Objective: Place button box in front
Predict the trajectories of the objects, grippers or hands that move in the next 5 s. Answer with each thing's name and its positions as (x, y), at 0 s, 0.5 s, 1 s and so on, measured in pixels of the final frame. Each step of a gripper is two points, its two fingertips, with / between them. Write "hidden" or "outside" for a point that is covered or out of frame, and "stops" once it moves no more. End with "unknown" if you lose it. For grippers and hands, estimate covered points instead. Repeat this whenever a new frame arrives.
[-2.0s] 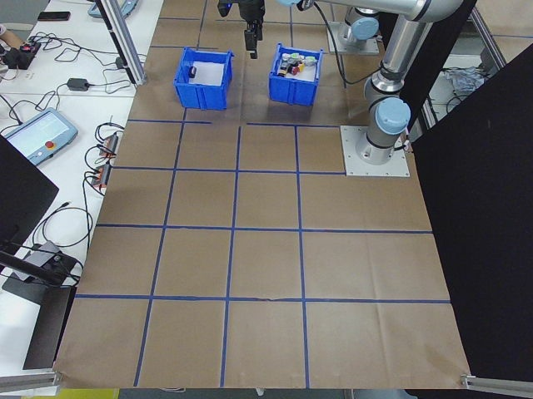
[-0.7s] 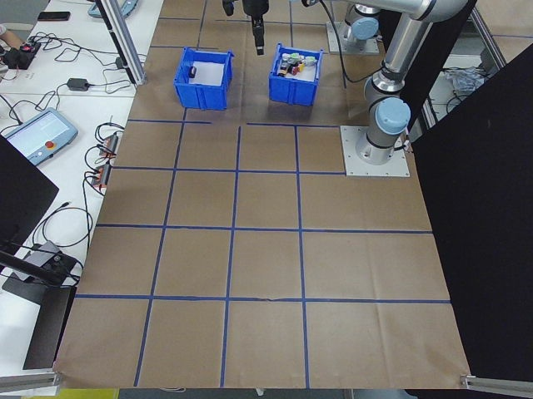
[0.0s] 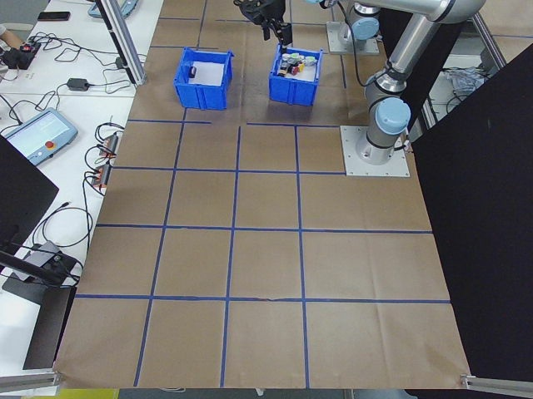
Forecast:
blue bin with one button: (204, 79) (204, 79) (204, 79) (204, 79) (204, 79) (204, 79) (203, 79) (201, 79) (200, 69) (199, 47) (197, 25)
left gripper: outside outside (223, 9)/(227, 5) (221, 31)/(232, 29) (219, 53)/(238, 53) (218, 67)/(240, 69) (220, 68)/(235, 69) (223, 68)/(231, 69) (223, 58)/(227, 59) (220, 36)/(224, 37) (217, 14)/(221, 15)
right gripper: (266, 39)/(285, 47) (279, 39)/(302, 44) (292, 39)/(318, 41) (298, 47)/(324, 49) (304, 55)/(328, 58) (307, 62)/(331, 64) (307, 66)/(330, 67) (307, 69)/(329, 71) (306, 71)/(326, 71) (306, 69)/(320, 69) (305, 67)/(313, 67)

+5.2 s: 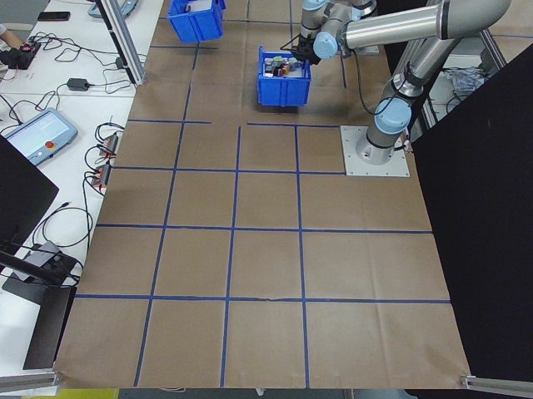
blue bin with many buttons: (283, 78) (254, 78) (224, 78) (197, 78) stops
blue bin with one button: (197, 15) (217, 10) (238, 6) (257, 2) (257, 1) (258, 1) (262, 4) (269, 11) (275, 19) (273, 33) (271, 47)
left gripper: (216, 3)/(220, 4) outside outside outside outside outside outside outside (291, 12)/(296, 12) (291, 23)/(295, 23) (290, 35)/(294, 35)
right gripper: (305, 66)/(310, 66) (276, 66)/(281, 66) (248, 67)/(253, 67) (221, 67)/(227, 67) (220, 63)/(227, 64) (218, 59)/(228, 61) (217, 54)/(229, 59) (216, 49)/(231, 60) (218, 45)/(234, 60) (237, 49)/(246, 61) (256, 53)/(258, 62)

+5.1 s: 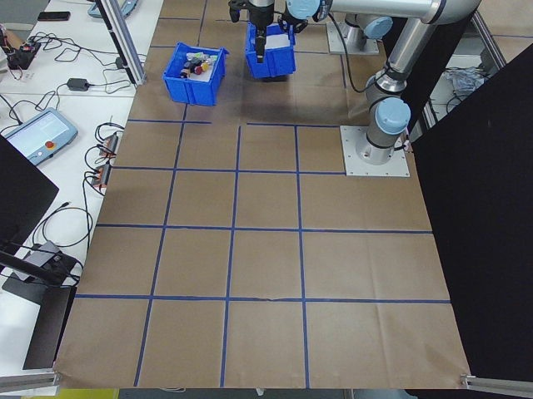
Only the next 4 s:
blue bin with one button: (271, 50) (273, 57) (274, 64) (277, 69) stops
left gripper: (290, 37)/(294, 37) (292, 44)/(296, 44) (294, 51)/(298, 51) (292, 53)/(301, 55) (284, 46)/(303, 50) (281, 27)/(294, 34) outside outside outside
right gripper: (259, 53)/(260, 62) (264, 56)/(265, 65) (270, 59)/(270, 68) (273, 60)/(273, 70) (273, 59)/(272, 68) (274, 54)/(273, 63) stops

